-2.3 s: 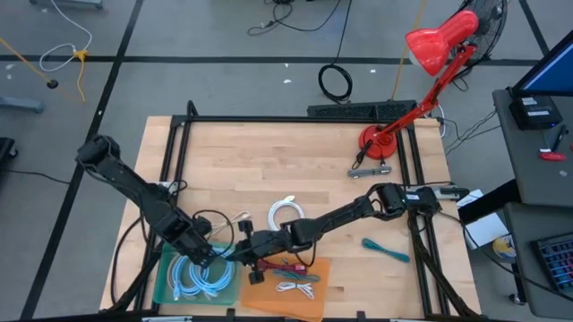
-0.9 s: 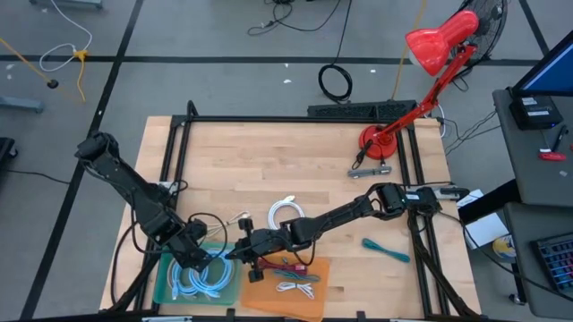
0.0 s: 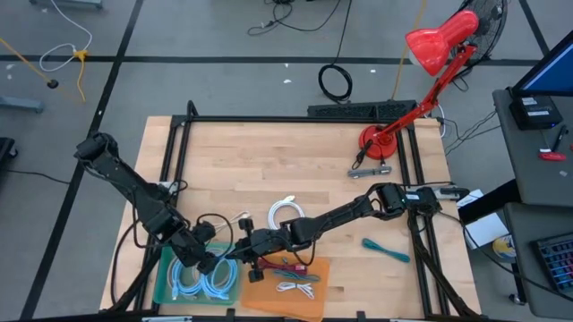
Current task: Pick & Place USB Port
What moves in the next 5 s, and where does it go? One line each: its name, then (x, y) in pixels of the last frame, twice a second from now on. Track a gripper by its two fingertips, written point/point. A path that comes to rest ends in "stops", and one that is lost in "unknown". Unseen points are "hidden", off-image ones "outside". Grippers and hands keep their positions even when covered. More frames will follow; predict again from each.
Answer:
robot's left gripper: (203, 259)/(214, 270) (210, 253)/(219, 265) (204, 253)/(214, 263) (202, 246)/(211, 256) (188, 255)/(196, 265) (185, 259)/(188, 263) (174, 262)/(174, 262) (188, 270)/(188, 271) (169, 269)/(169, 269) stops

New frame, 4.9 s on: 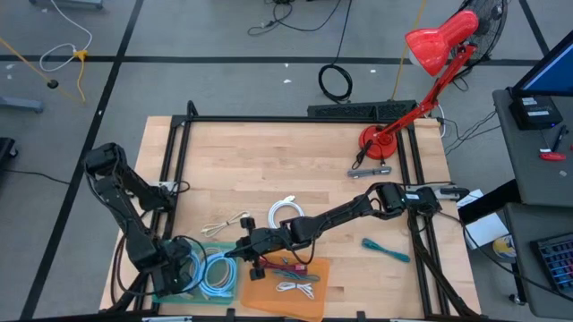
robot's left gripper: (167, 269)/(167, 269) (193, 266)/(193, 266) (207, 275)/(207, 275) (211, 275)/(211, 275) (211, 272)/(211, 272) (211, 275)/(211, 275) (211, 280)/(211, 281) (217, 267)/(217, 268) (209, 208)/(209, 208) (206, 173)/(206, 173) (226, 191)/(226, 191)
robot's right gripper: (230, 254)/(230, 254) (230, 254)/(230, 254) (231, 254)/(231, 254) (231, 254)/(231, 254) (231, 254)/(231, 254) (231, 254)/(231, 254) (231, 254)/(231, 254) (233, 245)/(233, 245) (262, 170)/(262, 170) (302, 194)/(302, 194) (307, 203)/(307, 203)

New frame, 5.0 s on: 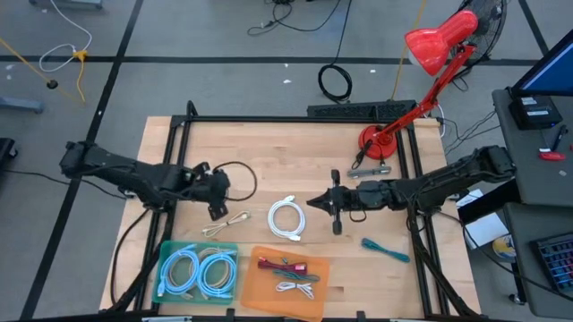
cream bundled cable: (226, 224) (226, 224) (226, 224) (225, 222) (226, 212) (232, 193) (236, 189) (239, 199) (243, 208) (254, 210) (258, 210)
robot's left gripper: (226, 191)/(226, 191) (227, 217)/(228, 225) (224, 207)/(228, 221) (226, 213)/(228, 222) (230, 209)/(230, 209) (235, 187)/(235, 187) (240, 187)/(240, 187) (241, 196)/(241, 196) (244, 208)/(244, 208) (259, 209)/(259, 209) (262, 210)/(262, 210)
robot's right gripper: (307, 203)/(307, 203) (311, 197)/(311, 197) (311, 197)/(311, 197) (311, 197)/(311, 197) (310, 196)/(310, 196) (310, 188)/(311, 182) (287, 199)/(288, 186) (261, 212)/(261, 199) (259, 217)/(259, 203) stops

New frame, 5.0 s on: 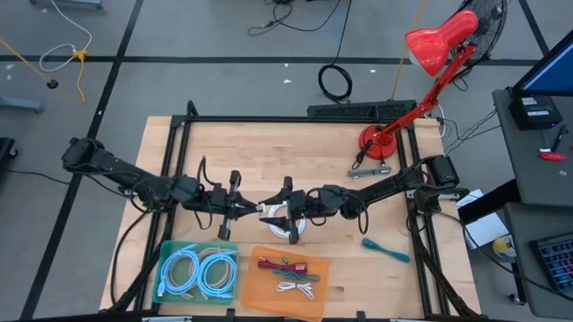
cream bundled cable: (258, 210) (260, 210) (261, 214) (265, 216) (279, 256) (284, 276) (283, 276) (285, 278) (287, 279) stops
robot's left gripper: (262, 210)/(262, 210) (263, 210)/(263, 210) (260, 214)/(259, 217) (246, 199)/(246, 211) (242, 201)/(242, 213) stops
robot's right gripper: (260, 218)/(259, 204) (259, 214)/(259, 210) (259, 213)/(259, 213) (267, 219)/(267, 218) (290, 254)/(290, 254) (289, 282)/(289, 282) (291, 281)/(291, 281) (294, 289)/(294, 289) (294, 291)/(295, 288) (290, 281)/(291, 276) (281, 225)/(281, 223)

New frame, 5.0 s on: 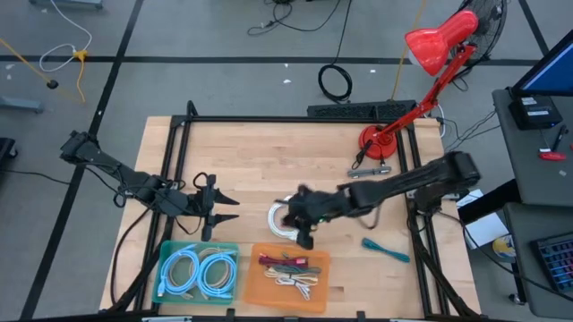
grey USB hub: (370, 171) (370, 171) (370, 171) (370, 171) (370, 171) (370, 171) (370, 171) (370, 176) (371, 183) (343, 194) (317, 219)
robot's right gripper: (281, 225)/(281, 223) (332, 193)/(333, 191) (367, 230)/(368, 229) (388, 249)/(389, 248) (381, 209)/(381, 208) (363, 176)/(365, 174) (364, 171)/(371, 163) (367, 181)/(372, 173) (367, 182)/(368, 181) (341, 194)/(341, 194) (309, 227)/(309, 227)

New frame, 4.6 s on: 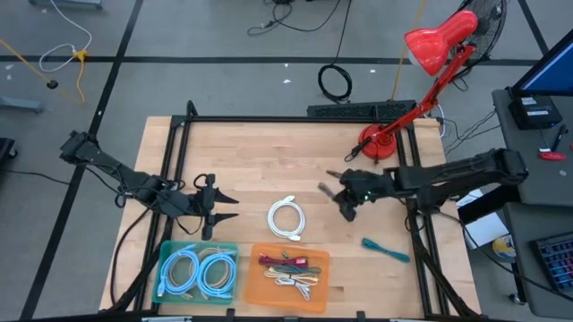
cream bundled cable: (291, 277) (291, 277) (291, 277) (291, 276) (296, 267) stops
grey USB hub: (334, 197) (313, 225) (292, 253) (295, 253) (298, 249) stops
orange tray: (286, 277) (286, 277) (286, 277) (287, 277) (293, 270) stops
robot's right gripper: (333, 200)/(333, 199) (302, 235)/(302, 235) (292, 255)/(292, 254) (294, 254)/(294, 253) (297, 253)/(297, 250) (294, 259)/(294, 253) (299, 262)/(299, 260) (301, 248)/(301, 248) (297, 250)/(297, 250) (320, 249)/(320, 249) (368, 233)/(368, 232)

